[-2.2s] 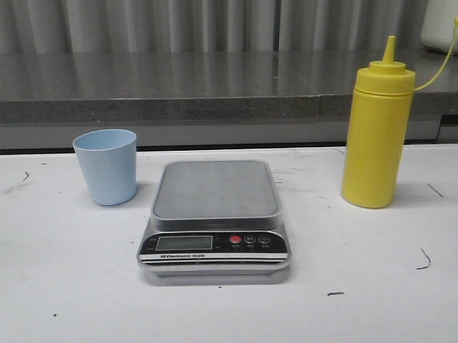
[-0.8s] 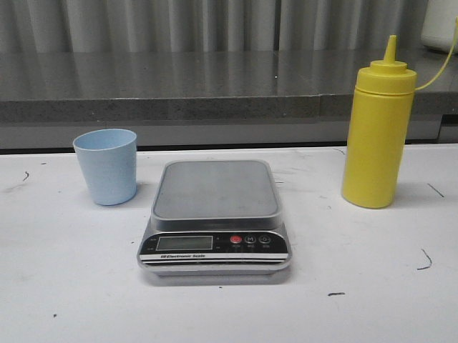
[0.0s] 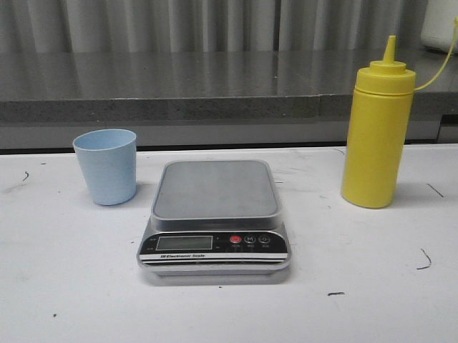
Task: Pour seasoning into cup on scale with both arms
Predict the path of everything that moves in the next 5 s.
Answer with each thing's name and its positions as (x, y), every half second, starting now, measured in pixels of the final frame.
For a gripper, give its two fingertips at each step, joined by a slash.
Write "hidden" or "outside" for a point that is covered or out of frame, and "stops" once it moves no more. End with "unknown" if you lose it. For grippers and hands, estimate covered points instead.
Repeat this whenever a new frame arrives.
light blue cup: (107, 166) (107, 166) (107, 166) (107, 166) (107, 166) (107, 166) (107, 166) (108, 166) (130, 106) (193, 94) (216, 136)
robot's left gripper: outside outside outside outside outside/(39, 73) (66, 95)/(101, 98) (69, 132)/(102, 136) (85, 144)/(97, 146) (92, 108)/(94, 108) (174, 56)/(175, 56) (195, 118)/(197, 118)

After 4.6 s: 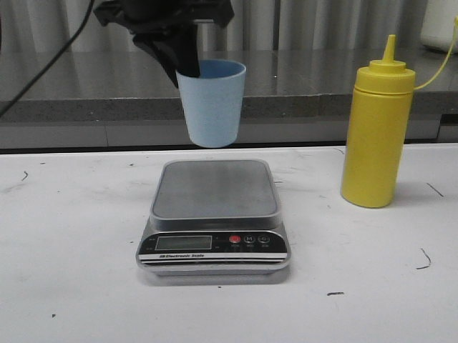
light blue cup: (212, 103) (217, 144) stops
robot's left gripper: (187, 77)/(188, 77) (195, 121)/(197, 121) (175, 92)/(204, 95) outside outside outside stops
robot's right gripper: outside outside outside outside outside outside outside outside (407, 141)/outside (362, 150)/(410, 150) (341, 148)/(385, 150)

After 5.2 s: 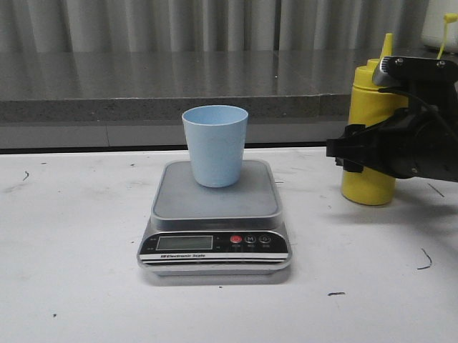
yellow squeeze bottle: (375, 129) (363, 98) (351, 67) (335, 105) (333, 72) (331, 66) (328, 67) (387, 104) (382, 95) (371, 116) (362, 132)
robot's right gripper: (345, 144)/(383, 146) (352, 113)/(391, 108) (348, 83)/(374, 57) (346, 132)/(347, 96) (352, 89)/(339, 52) (351, 79)/(336, 43) (339, 91)/(343, 53) (375, 133)/(407, 111) (353, 120)/(388, 111) (337, 133)/(371, 129) (330, 149)/(363, 145)

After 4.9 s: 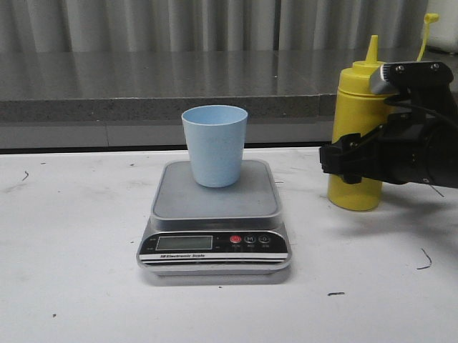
robot's right gripper: (331, 149)/(364, 146) (336, 159)/(375, 156) (382, 196)/(429, 192) outside outside stops

